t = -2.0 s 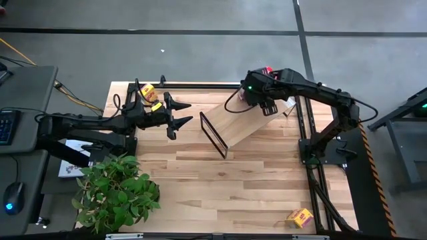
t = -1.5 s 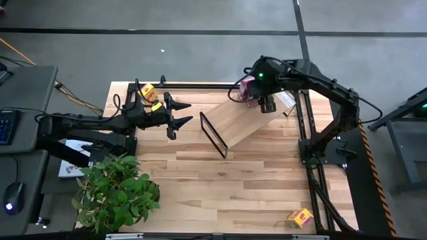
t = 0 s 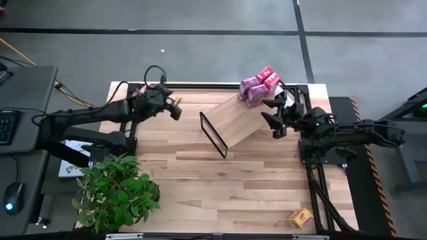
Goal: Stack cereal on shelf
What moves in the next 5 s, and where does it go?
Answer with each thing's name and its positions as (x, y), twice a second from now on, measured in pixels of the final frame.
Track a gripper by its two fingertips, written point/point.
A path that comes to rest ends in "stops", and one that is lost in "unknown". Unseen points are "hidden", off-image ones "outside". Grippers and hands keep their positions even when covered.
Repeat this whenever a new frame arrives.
yellow cereal box: (149, 93) (149, 93) (149, 93) (149, 93) (149, 93) hidden hidden hidden hidden (158, 89) (168, 88)
robot's left gripper: (173, 92)/(181, 98) (145, 92)/(154, 96) (144, 92)/(156, 97) (136, 92)/(150, 98) (138, 90)/(152, 95) (137, 88)/(151, 91) (137, 87)/(152, 90) (141, 91)/(155, 94) (143, 91)/(154, 94) (148, 92)/(155, 93) (161, 83)/(167, 85)
robot's right gripper: (262, 112)/(263, 101) (244, 106)/(246, 96) stops

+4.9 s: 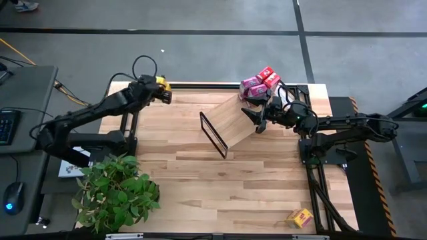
yellow cereal box: (160, 86) (191, 95) (217, 101) (226, 100) (230, 99) stops
robot's left gripper: (156, 85)/(163, 87) (183, 86)/(187, 90) (215, 95)/(219, 100) (225, 95)/(229, 100) (225, 94)/(230, 101) (223, 91)/(229, 101) (208, 99)/(210, 110) (194, 108)/(196, 119) stops
robot's right gripper: (242, 108)/(244, 98) (242, 107)/(245, 98) (244, 106)/(245, 97) (245, 108)/(246, 98) (245, 108)/(246, 98) (245, 108)/(246, 98) (245, 114)/(244, 104) (243, 126)/(239, 117) (268, 171)/(274, 162) (290, 214)/(301, 208) (311, 230)/(322, 224)

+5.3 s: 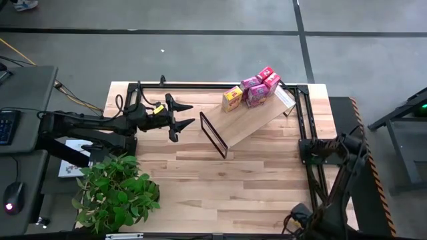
yellow cereal box: (300, 218) (300, 218) (300, 217) (299, 214) (299, 214) (297, 212) (289, 205) (285, 203) (282, 201) stops
robot's right gripper: (307, 237)/(315, 231) (308, 234)/(308, 233) (307, 230)/(307, 230) (304, 221)/(304, 221) (303, 220)/(303, 220) (300, 217)/(300, 217) (291, 210)/(291, 210) (283, 205)/(283, 205) (288, 230)/(288, 230) (271, 224)/(275, 217) (260, 215)/(267, 204)

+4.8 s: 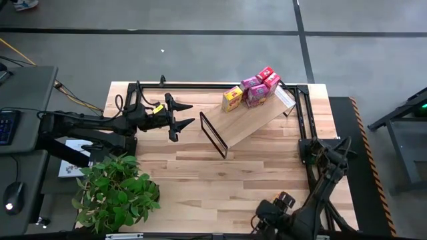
robot's right gripper: (261, 218)/(268, 207) (278, 213)/(285, 203) (286, 202)/(297, 197) (290, 206)/(291, 193) (291, 205)/(285, 192) (290, 205)/(282, 194) (289, 206)/(281, 195) (287, 205)/(279, 194) (284, 203)/(276, 192) (285, 204)/(277, 193) (287, 206)/(279, 196)

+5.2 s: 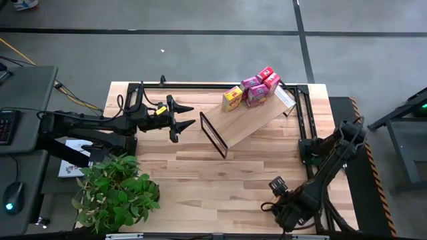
yellow cereal box: (280, 201) (280, 201) (280, 201) (280, 201) (280, 201) hidden hidden hidden (246, 145) hidden hidden
robot's right gripper: (286, 206)/(278, 196) (284, 206)/(277, 195) (280, 205)/(273, 194) (276, 210)/(270, 199) (271, 209)/(267, 197) (277, 207)/(274, 195) (280, 207)/(277, 195) (277, 205)/(276, 199) (252, 176)/(251, 171) (248, 124)/(247, 119) (244, 116)/(243, 111)

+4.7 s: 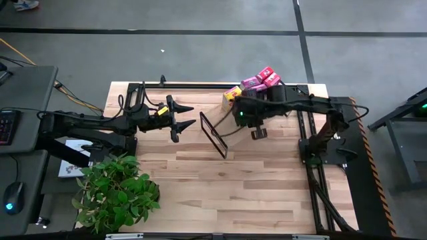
robot's right gripper: (247, 120)/(246, 115) (243, 115)/(241, 110) (243, 112)/(242, 107) (242, 112)/(240, 103) (239, 111)/(238, 100) (239, 113)/(237, 102) (238, 112)/(235, 100) (263, 140)/(259, 130) (252, 124)/(254, 116) (250, 131)/(251, 123) (246, 123)/(246, 123)

